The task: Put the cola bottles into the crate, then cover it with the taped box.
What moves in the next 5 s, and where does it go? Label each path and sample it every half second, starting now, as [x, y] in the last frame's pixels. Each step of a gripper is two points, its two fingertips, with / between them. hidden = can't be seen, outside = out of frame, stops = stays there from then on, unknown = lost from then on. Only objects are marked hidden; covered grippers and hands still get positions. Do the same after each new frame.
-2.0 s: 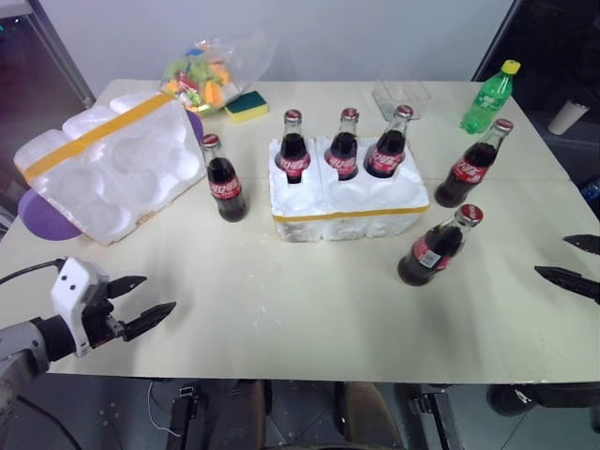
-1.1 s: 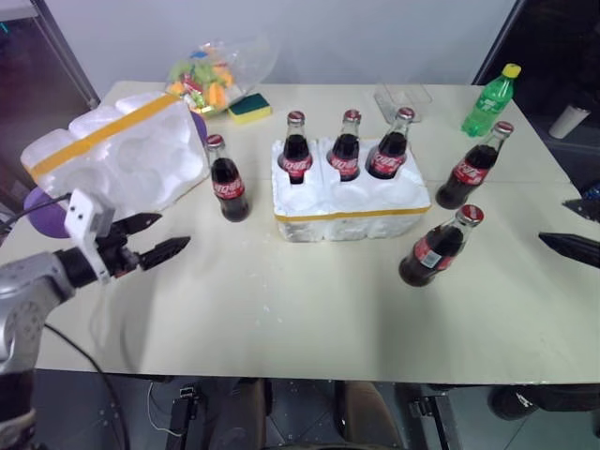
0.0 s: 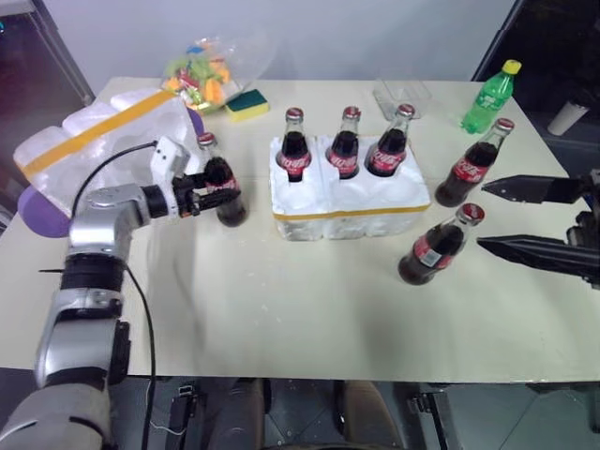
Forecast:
glass cola bottle: [221, 183] [246, 125] [299, 157] [297, 184] stops
glass cola bottle: [436, 248] [436, 248] [436, 248] [436, 248] [436, 248] [436, 248] [438, 242] [385, 122] [373, 142] [360, 163] [350, 179]
left gripper: [228, 173]/[241, 191] [251, 119]/[268, 143] [307, 150]/[316, 173] [286, 164]/[296, 202] [261, 174]/[271, 213] [272, 218]/[281, 262] [277, 220]/[287, 263] [269, 213]/[284, 254] [274, 210]/[289, 251] [278, 207]/[293, 248] [284, 203]/[299, 245]
right gripper: [481, 188]/[476, 240] [477, 191]/[468, 241] [487, 204]/[470, 247] [480, 229]/[455, 265] [463, 247]/[439, 275] [444, 241]/[422, 262] [435, 238]/[410, 249] [378, 127]/[352, 143] [418, 137]/[390, 154] [457, 147]/[427, 166] [486, 155]/[457, 175]

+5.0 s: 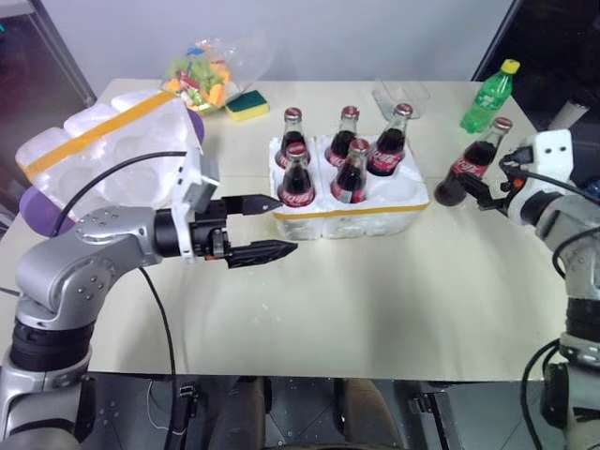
glass cola bottle: [471, 168] [470, 142] [470, 116] [431, 141] [404, 174] [399, 177] stops
white foam lid with yellow tape: [112, 166] [112, 166] [112, 166] [112, 166] [112, 166] [112, 166] [112, 166] [112, 166] [105, 166] [103, 109] [237, 64]
left gripper: [284, 203]/[299, 245] [282, 201]/[297, 243] [279, 199]/[296, 241] [278, 196]/[295, 237] [256, 191]/[276, 232] [170, 183]/[193, 223] [82, 191]/[105, 229] [19, 198]/[44, 234] [45, 211]/[59, 225] [49, 171]/[62, 182] [159, 97]/[166, 111]
right gripper: [486, 155]/[457, 175] [478, 133]/[450, 150] [470, 111]/[444, 125] [436, 136]/[408, 155] [423, 156]/[393, 181] [477, 127]/[443, 158] [480, 151]/[451, 181] [491, 174]/[465, 202] [503, 176]/[476, 202] [508, 181]/[480, 207] [519, 180]/[487, 205]

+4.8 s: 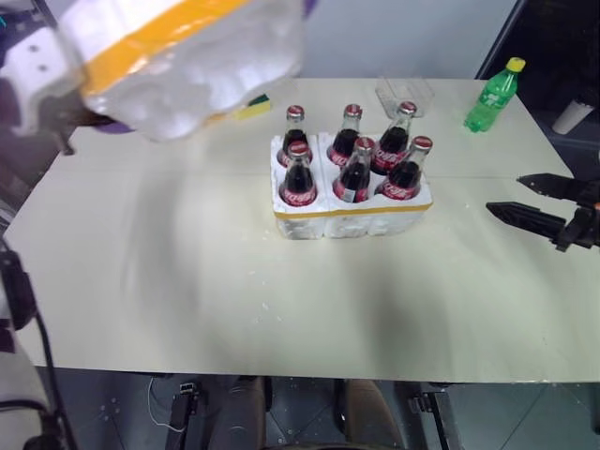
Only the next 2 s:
white foam lid with yellow tape: [181, 47] [302, 84] [303, 63] [336, 67] [359, 88]
left gripper: [111, 108]/[120, 120] [214, 86]/[218, 100] [207, 59]/[209, 75] [230, 74]/[233, 90] [254, 96]/[253, 112]

